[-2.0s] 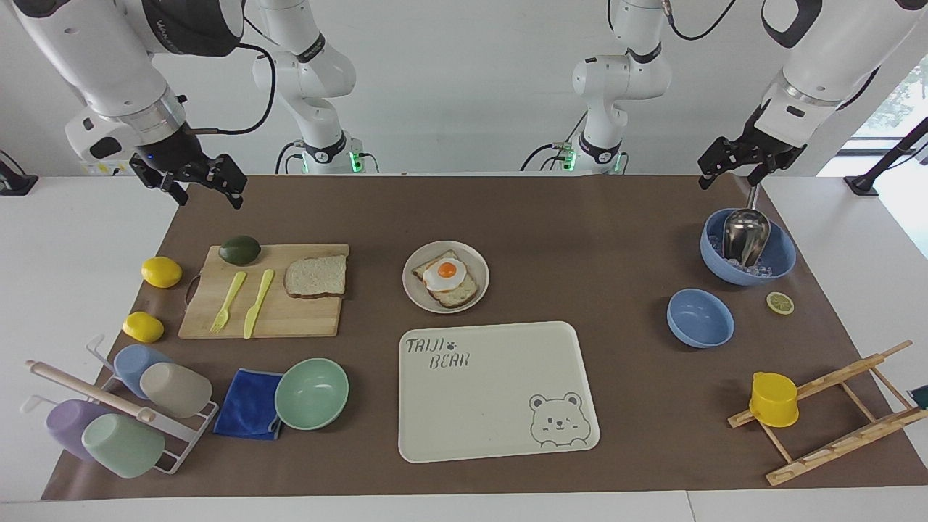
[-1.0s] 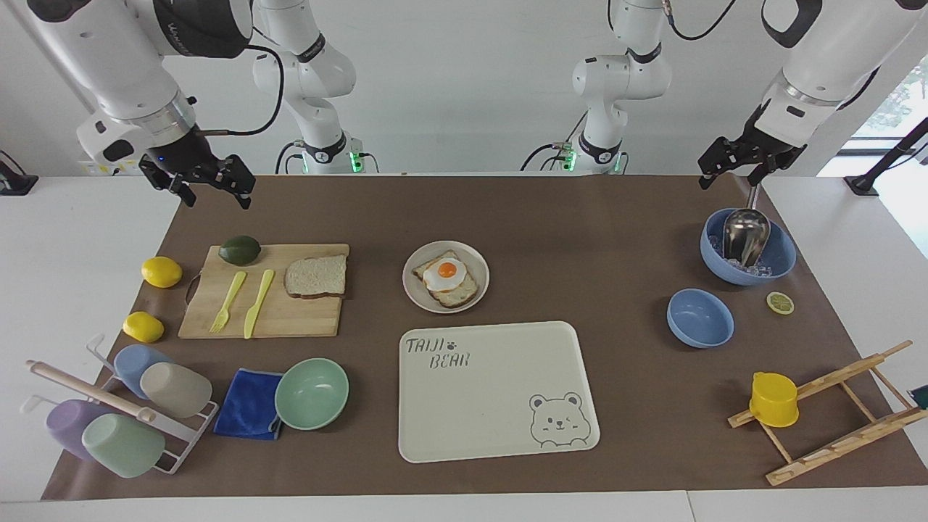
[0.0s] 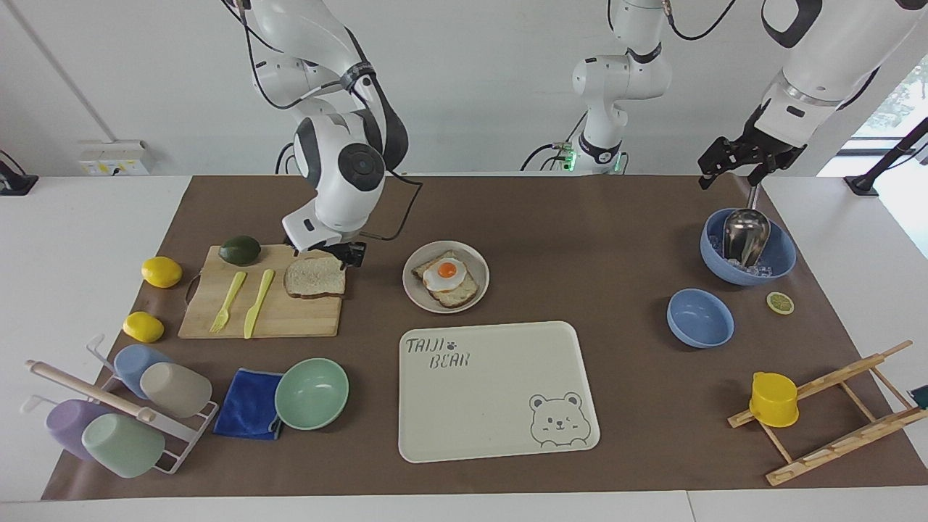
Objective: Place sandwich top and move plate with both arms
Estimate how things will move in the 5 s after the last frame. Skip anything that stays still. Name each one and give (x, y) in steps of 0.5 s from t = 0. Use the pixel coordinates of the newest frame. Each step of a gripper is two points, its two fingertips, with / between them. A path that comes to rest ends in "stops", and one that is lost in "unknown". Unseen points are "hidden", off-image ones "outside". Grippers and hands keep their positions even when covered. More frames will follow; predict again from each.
plain bread slice: (316, 276) (316, 276) (316, 276) (316, 276) (315, 276) (317, 272) (338, 261) (384, 250) (422, 260) (432, 267) (436, 268)
robot's right gripper: (313, 258)/(351, 272) (320, 266)/(357, 279) (323, 268)/(358, 280) (327, 270)/(346, 277) (333, 271)/(344, 275) (337, 261)/(341, 263) (355, 244)/(359, 245) (400, 233)/(403, 234) (433, 240)/(437, 241) (449, 251)/(452, 251) (449, 252)/(463, 255)

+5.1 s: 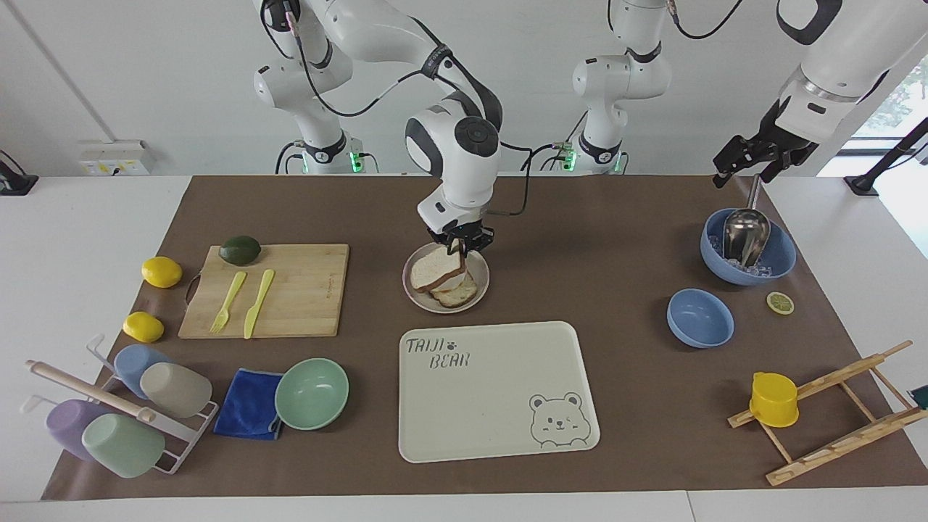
plain bread slice: (436, 268) (441, 274) (442, 276) (442, 276) (442, 276) (442, 276) (442, 276) (442, 276) (442, 276) (454, 283) (483, 317)
round white plate: (445, 277) (445, 277) (445, 277) (445, 277) (445, 277) (445, 277) (445, 277) (445, 277) (445, 277) (457, 283) (486, 314)
bread slice with fried egg: (447, 278) (447, 278) (447, 278) (447, 278) (447, 278) (447, 278) (447, 278) (447, 278) (447, 278) (458, 286) (486, 319)
robot's left gripper: (721, 183)/(765, 178) (714, 178)/(759, 174) (655, 192)/(696, 189) (578, 226)/(615, 228) (504, 261)/(538, 263) (485, 271)/(519, 273) (481, 273)/(502, 275) (477, 276)/(493, 277) (481, 275)/(483, 276) (487, 275)/(490, 275) (536, 300)/(538, 300)
robot's right gripper: (446, 251)/(466, 255) (441, 247)/(482, 254) (307, 228)/(351, 237) (225, 194)/(270, 203) (189, 185)/(236, 191) (184, 187)/(231, 192) (172, 187)/(221, 190) (170, 195)/(219, 198) stops

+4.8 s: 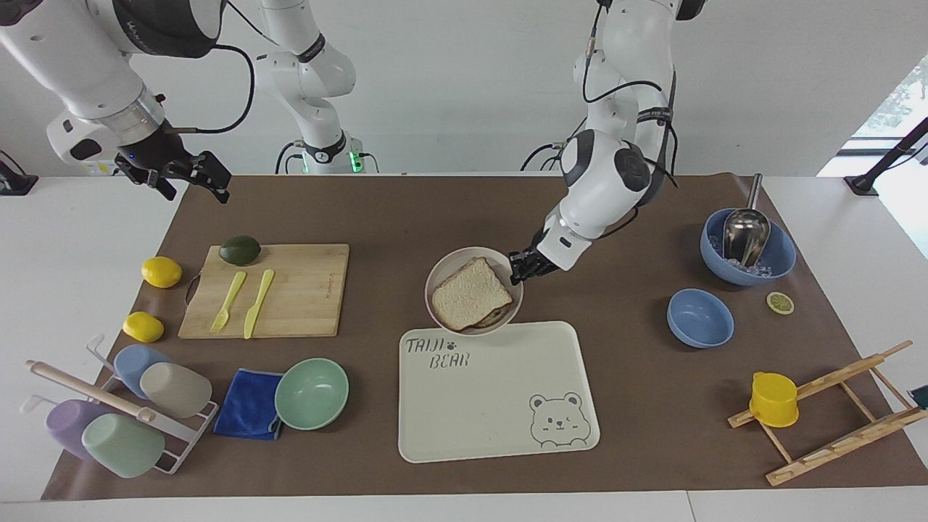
plain bread slice: (470, 293) (499, 346) (499, 369) (496, 380) stops
round white plate: (473, 291) (502, 342) (502, 366) (497, 377) stops
bread slice with fried egg: (473, 296) (502, 348) (501, 371) (497, 381) stops
robot's left gripper: (514, 283)/(516, 283) (545, 325)/(548, 325) (545, 361)/(547, 360) (535, 364)/(537, 363) (529, 361)/(550, 357) (581, 342)/(613, 334) (654, 263)/(692, 256) (686, 175)/(732, 173) (694, 185)/(739, 183) stops

